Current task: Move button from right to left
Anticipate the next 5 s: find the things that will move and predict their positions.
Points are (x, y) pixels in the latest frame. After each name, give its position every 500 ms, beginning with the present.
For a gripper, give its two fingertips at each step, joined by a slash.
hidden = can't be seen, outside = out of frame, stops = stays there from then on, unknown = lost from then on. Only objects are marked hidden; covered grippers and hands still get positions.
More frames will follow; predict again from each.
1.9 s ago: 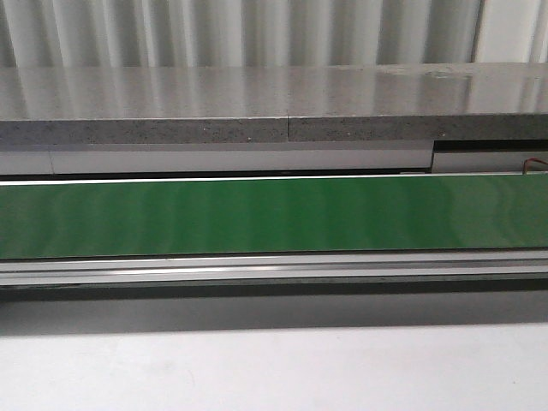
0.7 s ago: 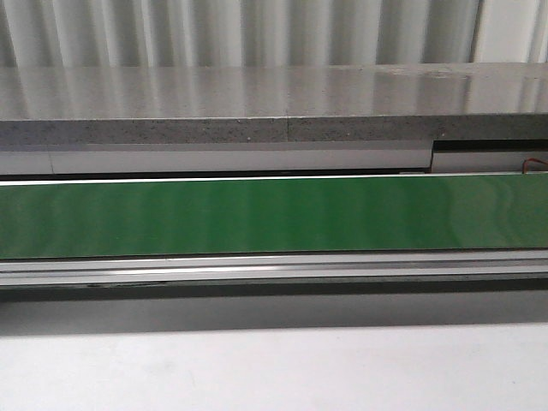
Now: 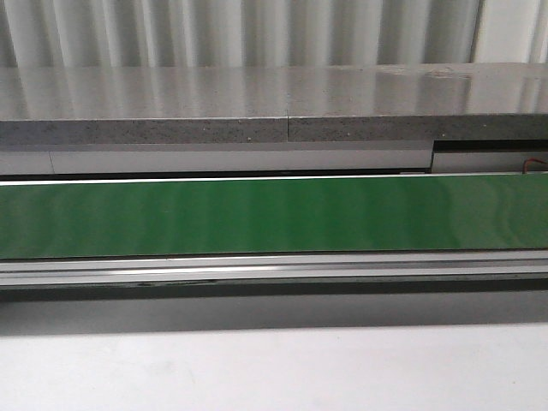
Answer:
yellow push button with blue base: hidden hidden (546, 194) (525, 195) (495, 197) (464, 198) (432, 198) (400, 199) (368, 200) (335, 201) (303, 202)

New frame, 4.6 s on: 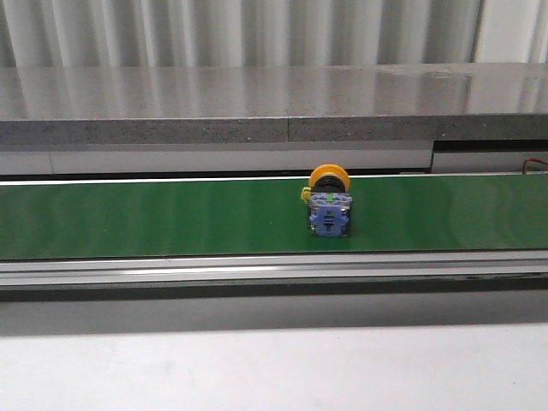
yellow push button with blue base: (328, 201) (297, 202) (265, 203) (233, 203) (198, 204) (163, 192) (126, 161) (96, 137) hidden hidden hidden
robot's left gripper: outside outside outside (27, 101)/(105, 81) (135, 132)/(210, 132) (123, 179)/(196, 189) (118, 214)/(166, 221) (33, 111)/(68, 119) outside outside outside

